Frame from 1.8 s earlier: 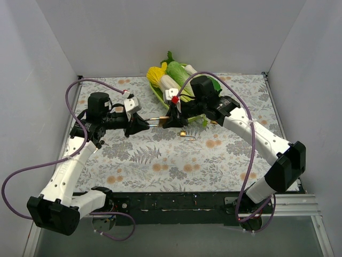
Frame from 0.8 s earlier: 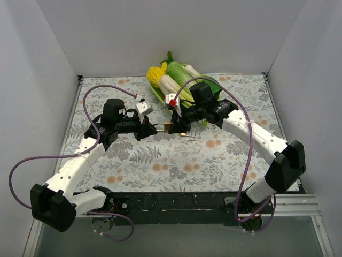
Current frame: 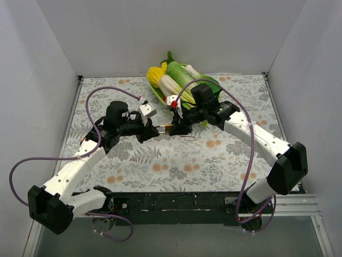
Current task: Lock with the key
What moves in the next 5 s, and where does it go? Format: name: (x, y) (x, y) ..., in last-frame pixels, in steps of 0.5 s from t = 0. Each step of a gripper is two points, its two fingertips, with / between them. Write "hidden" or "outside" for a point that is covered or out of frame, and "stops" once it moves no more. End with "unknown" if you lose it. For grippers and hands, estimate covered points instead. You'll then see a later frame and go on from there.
large brass padlock: (165, 129) (163, 122) (161, 102) (152, 101) (145, 100) hidden (136, 105) (136, 105) (136, 105) (136, 105) (126, 105)
silver key with ring: hidden hidden hidden hidden hidden hidden (144, 110) (145, 111) (145, 111) (144, 111) (151, 119)
robot's left gripper: (160, 133)/(161, 134) (150, 112)/(157, 123) (139, 104)/(149, 102) (141, 102)/(148, 92) (143, 108)/(149, 94) (145, 107)/(149, 94) (144, 106)/(146, 96) (140, 109)/(143, 98) (140, 109)/(143, 98) (140, 108)/(143, 98) (126, 99)/(129, 88)
robot's right gripper: (167, 134)/(167, 131) (165, 126)/(165, 123) (163, 109)/(164, 106) (152, 107)/(154, 105) (145, 102)/(147, 100) (140, 103)/(143, 102) (136, 105)/(145, 97) (150, 106)/(153, 101) (145, 113)/(148, 109) (145, 111)/(145, 111) (153, 124)/(153, 124)

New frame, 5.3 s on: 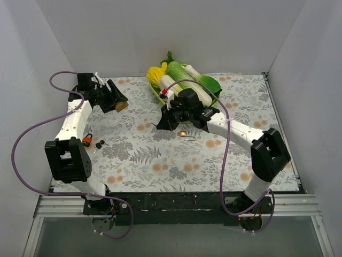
large brass padlock: (119, 104) (119, 131) (123, 143) (123, 146) stops
silver key with ring: (155, 125) (159, 124) (160, 123) (161, 122) (162, 119) (160, 107) (152, 106) (151, 106) (151, 110) (144, 132) (139, 144)
robot's left gripper: (118, 106)/(127, 99) (118, 141)/(129, 137) (118, 147)/(130, 146) (117, 150)/(129, 149) (117, 132)/(134, 129) (135, 99)/(141, 92) (148, 102)/(152, 98) (151, 103)/(152, 102) (151, 106)/(152, 105) (144, 130)/(145, 130) (139, 142)/(140, 142)
robot's right gripper: (157, 127)/(157, 127) (161, 126)/(161, 126) (162, 124)/(162, 124) (163, 124)/(163, 124) (164, 122)/(164, 122) (162, 104)/(162, 104) (154, 109)/(154, 109) (152, 109)/(152, 109) (150, 113)/(157, 107) (174, 120)/(183, 110) (177, 123)/(185, 111)

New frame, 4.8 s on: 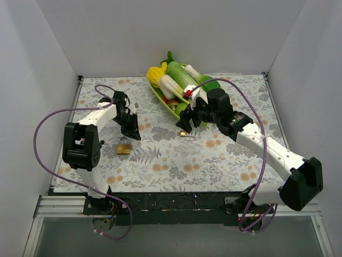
medium brass padlock: hidden hidden (214, 121) hidden hidden (214, 121) (214, 121) (214, 121) hidden hidden (207, 118)
silver key with ring: (139, 142) (138, 147) (137, 150) stops
robot's left gripper: (140, 139)/(141, 139) (137, 146)/(138, 146) (135, 148)/(138, 147) (134, 121)/(149, 120) (125, 106)/(138, 102) (122, 102)/(136, 98) (120, 102)/(134, 97) (119, 104)/(133, 99) (119, 105)/(133, 100) (120, 104)/(134, 99) (123, 91)/(136, 92)
robot's right gripper: (176, 123)/(185, 111) (177, 122)/(186, 110) (178, 122)/(187, 110) (180, 132)/(185, 121) (188, 141)/(190, 132) (216, 122)/(224, 118) (216, 120)/(226, 119) (212, 120)/(222, 119) (215, 121)/(220, 120) (222, 127)/(227, 126) (218, 122)/(222, 119)

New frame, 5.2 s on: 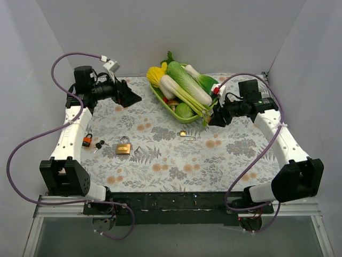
medium brass padlock: (207, 118) (190, 130) (177, 138) (177, 137) (179, 133) stops
robot's left gripper: (132, 90)/(142, 98) (170, 117)/(169, 135) (173, 128)/(172, 134) (173, 135)/(173, 136) (173, 133)/(173, 134) (176, 129)/(177, 130) (178, 129)/(178, 130) (175, 130)/(175, 133) stops
robot's right gripper: (208, 123)/(210, 118) (185, 138)/(183, 132) (181, 142)/(179, 137) (180, 142)/(179, 137) (187, 136)/(188, 123) (186, 136)/(186, 122) (182, 134)/(181, 131) (180, 134)/(180, 133) stops

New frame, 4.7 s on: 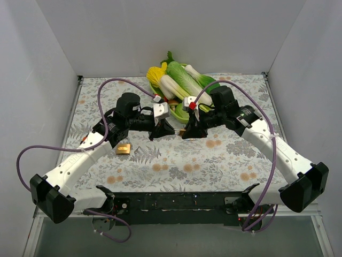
medium brass padlock: (181, 132) (179, 131) (177, 130) (175, 129) (174, 126) (174, 124) (172, 106) (166, 101) hidden (155, 100) (156, 104)
robot's left gripper: (176, 131)/(176, 133) (175, 130)/(175, 131) (173, 129)/(174, 130) (173, 128)/(173, 129) (173, 125)/(173, 126) (165, 117)/(169, 126) (157, 101)/(167, 104) (161, 101)/(169, 95) (163, 99)/(166, 95) (158, 98)/(161, 95) (157, 104)/(159, 100)
robot's right gripper: (181, 136)/(181, 135) (178, 134)/(178, 133) (175, 134)/(175, 133) (174, 132)/(174, 132) (171, 130)/(172, 129) (172, 129)/(172, 128) (174, 109)/(175, 108) (164, 103)/(165, 102) (161, 100)/(161, 99) (158, 106)/(166, 100) (164, 112)/(167, 107)

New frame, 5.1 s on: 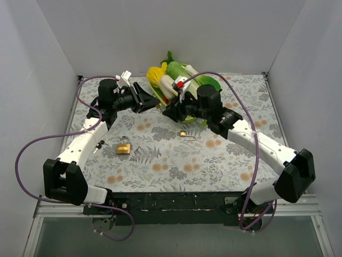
medium brass padlock: (156, 104) (156, 105) (154, 104) (149, 99) (149, 141) (147, 149) (149, 150) (151, 149) stops
small silver key: (161, 109) (161, 110) (162, 112) (166, 123) (170, 126) (172, 127) (173, 128) (174, 128) (172, 138) (169, 147) (165, 150)
robot's left gripper: (157, 104)/(159, 101) (157, 105)/(160, 102) (157, 104)/(159, 101) (149, 99)/(152, 95) (148, 142)/(153, 140) (144, 150)/(150, 149) (147, 150)/(153, 149) (146, 150)/(156, 148) (139, 132)/(155, 128) (104, 111)/(117, 100) (103, 114)/(115, 102)
robot's right gripper: (163, 112)/(166, 107) (160, 110)/(161, 109) (161, 109)/(161, 109) (167, 121)/(167, 121) (171, 125)/(171, 125) (172, 126)/(172, 126) (174, 127)/(174, 127) (174, 127)/(174, 127) (175, 131)/(175, 131) (168, 147)/(168, 147) (165, 148)/(165, 148)

